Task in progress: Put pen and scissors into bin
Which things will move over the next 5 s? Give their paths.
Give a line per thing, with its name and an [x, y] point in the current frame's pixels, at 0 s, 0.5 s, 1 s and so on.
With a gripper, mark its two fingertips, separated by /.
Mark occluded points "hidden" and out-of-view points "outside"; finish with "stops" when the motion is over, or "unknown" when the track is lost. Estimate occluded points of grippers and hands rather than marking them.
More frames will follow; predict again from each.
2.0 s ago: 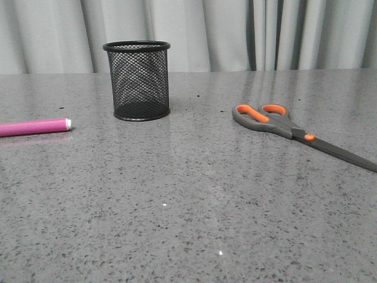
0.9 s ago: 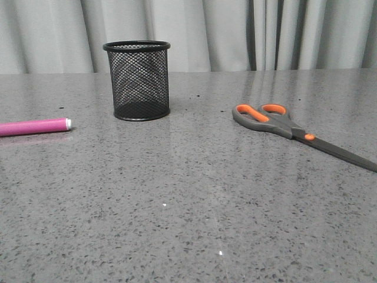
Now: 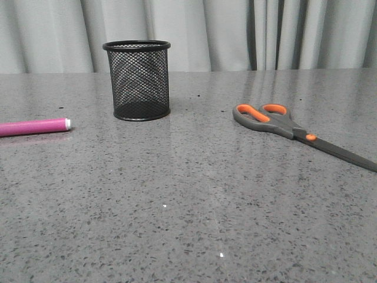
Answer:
pink pen: [31, 127] [31, 127] [31, 127] [31, 127] [31, 127] [31, 126] [50, 108] [93, 67] [136, 26] [143, 33] [140, 54]
robot's left gripper: outside outside outside [28, 113]/[20, 126] [57, 134]/[50, 145] [62, 148]/[56, 158] [84, 83]/[85, 86] outside outside outside outside

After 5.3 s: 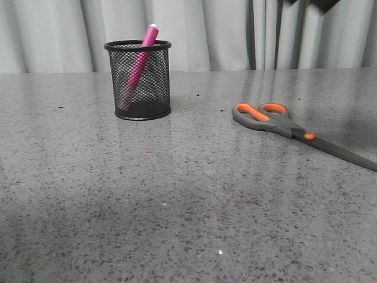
grey and orange scissors: [292, 130] [292, 130] [292, 130] [289, 130] [284, 130] [273, 96] hidden hidden [141, 23] [140, 40] [139, 40]
robot's right gripper: outside [271, 77]/[301, 74] [273, 114]/[304, 107] [267, 136]/[299, 128] [275, 136]/[289, 132] [254, 25]/[269, 24] outside outside [127, 5]/[142, 6] [126, 32]/[141, 32] [118, 33]/[149, 33]

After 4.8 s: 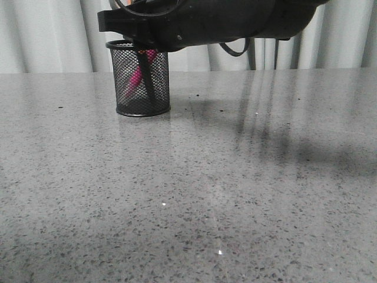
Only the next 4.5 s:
pink pen: [141, 68] [144, 65] [147, 63] stops
grey and orange scissors: [140, 40] [137, 39] [134, 37] stops
robot's right gripper: [124, 32]/[143, 32] [118, 25]/[152, 27] outside outside outside stops

